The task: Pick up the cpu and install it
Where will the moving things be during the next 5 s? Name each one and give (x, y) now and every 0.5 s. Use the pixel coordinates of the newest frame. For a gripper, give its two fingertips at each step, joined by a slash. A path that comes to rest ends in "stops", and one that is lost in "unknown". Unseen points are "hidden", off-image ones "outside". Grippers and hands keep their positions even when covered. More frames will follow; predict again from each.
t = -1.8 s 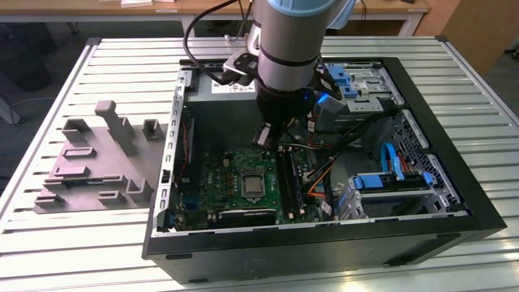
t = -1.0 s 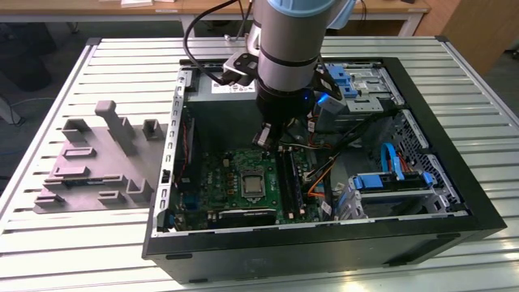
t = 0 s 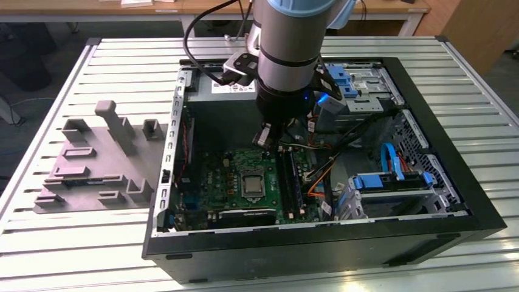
gripper: (273, 151)/(273, 151) (273, 151)/(273, 151) (273, 151)/(273, 152) (272, 152)/(272, 153) (272, 154)/(272, 154) (272, 155)/(272, 155) (271, 157)/(271, 157) (272, 158)/(272, 159) stops

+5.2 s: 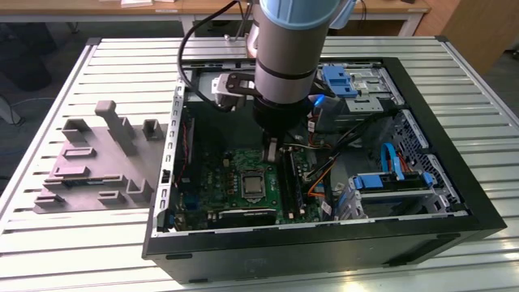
gripper: (270, 162)/(270, 163) (270, 164)/(270, 164) (270, 166)/(270, 166) (270, 168)/(270, 168) (270, 169)/(270, 169) (271, 170)/(271, 171) (271, 172)/(271, 172) stops

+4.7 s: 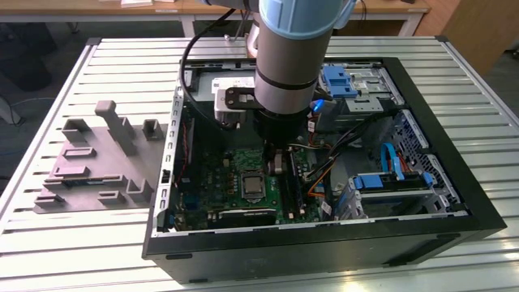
metal CPU socket lever: (265, 170) (265, 173) (266, 175) (266, 177) (266, 178) (266, 180) stops
gripper: (271, 173)/(271, 173) (271, 176)/(271, 176) (271, 179)/(272, 180) (272, 183)/(272, 183) (272, 186)/(272, 186) (272, 188)/(272, 189) (273, 190)/(273, 190) (273, 190)/(273, 190) stops

